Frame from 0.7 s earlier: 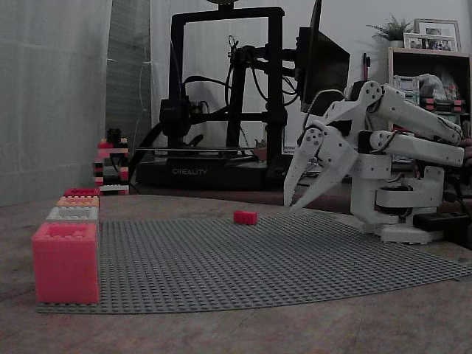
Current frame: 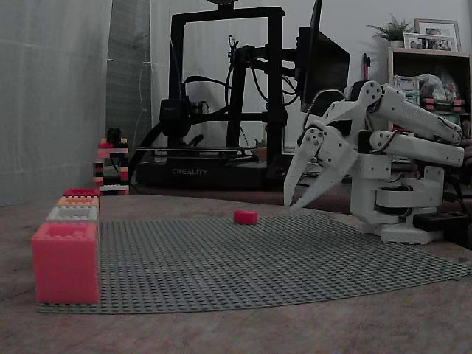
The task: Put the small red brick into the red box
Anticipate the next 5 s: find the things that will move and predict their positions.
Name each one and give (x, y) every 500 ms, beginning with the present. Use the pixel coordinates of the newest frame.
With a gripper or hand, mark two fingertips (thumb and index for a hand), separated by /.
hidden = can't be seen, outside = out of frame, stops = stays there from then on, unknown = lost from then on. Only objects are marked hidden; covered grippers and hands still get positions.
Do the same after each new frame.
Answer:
small red brick: (246, 218) (246, 218) (246, 218) (246, 218) (246, 218) (240, 214) (211, 199) (182, 183) (147, 174) (103, 175) (87, 174)
human hand on the left: outside outside (408, 148)/(401, 147) (407, 151)/(402, 149) (407, 154)/(403, 152) (405, 156)/(402, 154) (396, 149)/(393, 150) (388, 142)/(384, 147) (373, 138)/(369, 145) (349, 138)/(344, 145) outside
human hand on the right: (465, 148)/(460, 143) (459, 138)/(453, 132) (453, 127)/(447, 121) (449, 123)/(443, 117) (447, 119)/(441, 114) (444, 116)/(438, 112) (443, 114)/(436, 110) (441, 112)/(434, 109) (434, 112)/(426, 110) (418, 114)/(410, 117) (414, 115)/(406, 120)
gripper: (291, 210)/(291, 210) (282, 206)/(282, 206) (252, 191)/(252, 191) (252, 196)/(252, 196) (252, 202)/(245, 203) (248, 213)/(239, 213) (247, 220)/(238, 220) (222, 208)/(219, 207) (136, 169)/(133, 165) (99, 176)/(96, 173) (85, 178)/(82, 175)

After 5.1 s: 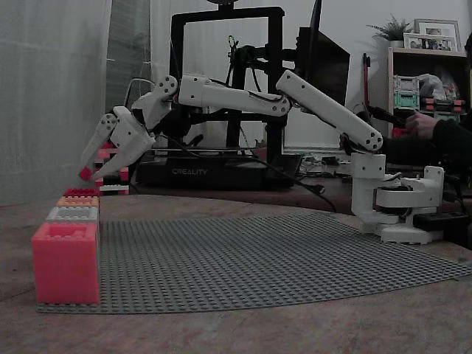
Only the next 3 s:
small red brick: (86, 173) (77, 192) stops
human hand on the right: (414, 115)/(406, 120) (414, 114)/(406, 120) (435, 121)/(427, 126) (456, 128)/(449, 132) outside outside outside
gripper: (86, 180)/(83, 177) (86, 184)/(78, 175) (116, 158)/(116, 158) (224, 181)/(224, 181) (280, 208)/(280, 208) (290, 210)/(290, 210) (291, 210)/(291, 210)

